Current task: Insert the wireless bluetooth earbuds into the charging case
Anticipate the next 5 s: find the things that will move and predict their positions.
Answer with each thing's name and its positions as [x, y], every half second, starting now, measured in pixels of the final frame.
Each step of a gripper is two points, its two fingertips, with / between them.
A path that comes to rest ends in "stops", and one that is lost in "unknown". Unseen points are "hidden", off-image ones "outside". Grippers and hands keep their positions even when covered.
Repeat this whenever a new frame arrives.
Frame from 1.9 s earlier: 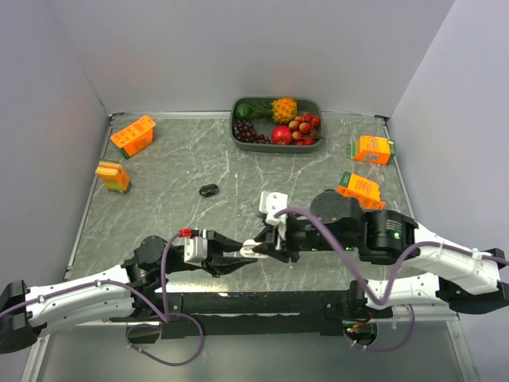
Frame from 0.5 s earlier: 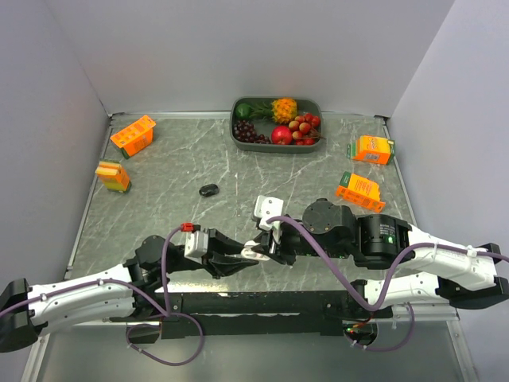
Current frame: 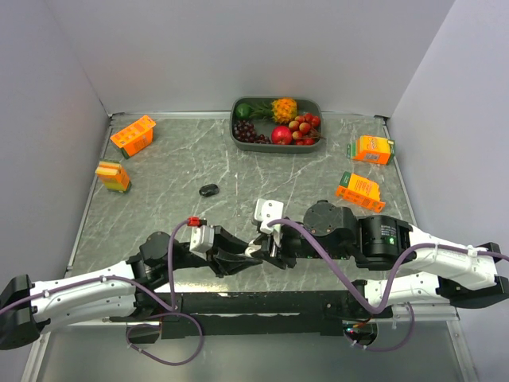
robot's right gripper: [251, 254]/[253, 243] [250, 258]/[254, 240] [252, 248]/[254, 241] [251, 249]/[254, 239] [251, 246]/[252, 242] [253, 241]/[253, 241] [255, 239]/[255, 239] [260, 238]/[260, 238] [258, 239]/[258, 239] [254, 244]/[254, 244] [251, 246]/[251, 246]

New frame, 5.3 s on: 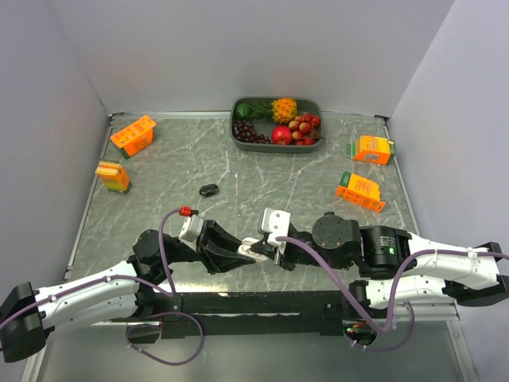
white charging case: [251, 249] [251, 250] [251, 250] [253, 247] [252, 246] [250, 243] [250, 242] [249, 242] [249, 242] [249, 239] [249, 236]
robot's left gripper: [255, 249]/[254, 259] [256, 251]/[254, 260] [256, 251]/[254, 261] [255, 248]/[254, 257] [255, 247]/[254, 257] [252, 243]/[252, 253] [253, 242]/[252, 252] [253, 243]/[252, 253] [252, 242]/[252, 252] [252, 239]/[252, 249] [251, 237]/[251, 247]
robot's right gripper: [251, 247]/[251, 247] [249, 249]/[249, 249] [248, 250]/[248, 250] [249, 256]/[253, 239] [266, 237]/[266, 237] [257, 252]/[259, 246] [258, 245]/[260, 239] [257, 243]/[257, 243] [260, 240]/[260, 240] [263, 236]/[263, 236] [265, 232]/[265, 232]

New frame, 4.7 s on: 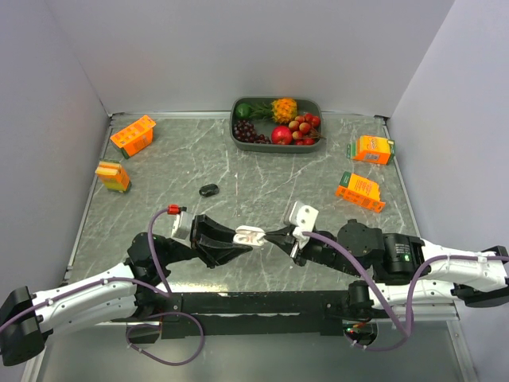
robot's right gripper: [265, 234]/[265, 234] [263, 233]/[263, 233] [260, 237]/[260, 237] [260, 237]/[260, 237] [258, 240]/[258, 240] [257, 245]/[260, 236] [266, 230]/[266, 230] [259, 235]/[264, 224] [258, 237]/[263, 225] [259, 240]/[265, 226] [254, 234]/[261, 217]

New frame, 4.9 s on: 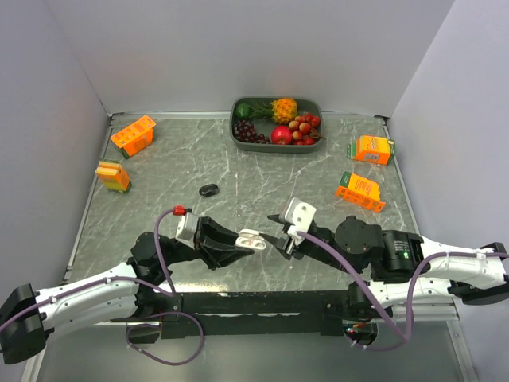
white charging case: [251, 240] [251, 242] [251, 244] [252, 244] [252, 246] [253, 248] [254, 245] [255, 244] [254, 243] [254, 239] [254, 216]
robot's left gripper: [253, 241]/[253, 250] [255, 243]/[255, 252] [255, 244]/[255, 253] [256, 244]/[256, 253] [256, 247]/[256, 256] [256, 248]/[256, 257] [257, 245]/[257, 254] [257, 244]/[256, 254] [255, 242]/[255, 252] [256, 243]/[256, 253] [254, 221]/[258, 227]
robot's right gripper: [259, 233]/[266, 217] [247, 239]/[254, 222] [249, 235]/[257, 218] [248, 239]/[256, 222] [248, 242]/[255, 226] [249, 244]/[255, 228] [250, 235]/[259, 214] [262, 210]/[262, 210] [255, 230]/[255, 230] [255, 237]/[255, 237] [264, 206]/[274, 195]

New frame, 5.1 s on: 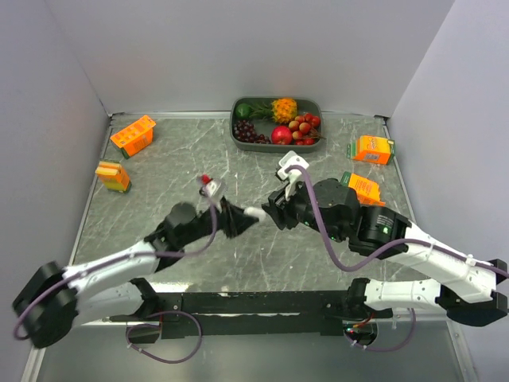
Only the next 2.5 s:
white charging case: [254, 213] [245, 201] [243, 200] [241, 201] stops
robot's left gripper: [253, 215]/[257, 219] [243, 203]/[249, 202] [241, 202]/[248, 201] [234, 206]/[243, 203] [210, 211]/[222, 208] [173, 203]/[197, 190]
robot's right gripper: [263, 204]/[273, 194] [263, 205]/[274, 197] [265, 207]/[276, 198] [266, 206]/[277, 198] [270, 209]/[282, 200] [271, 213]/[286, 204]

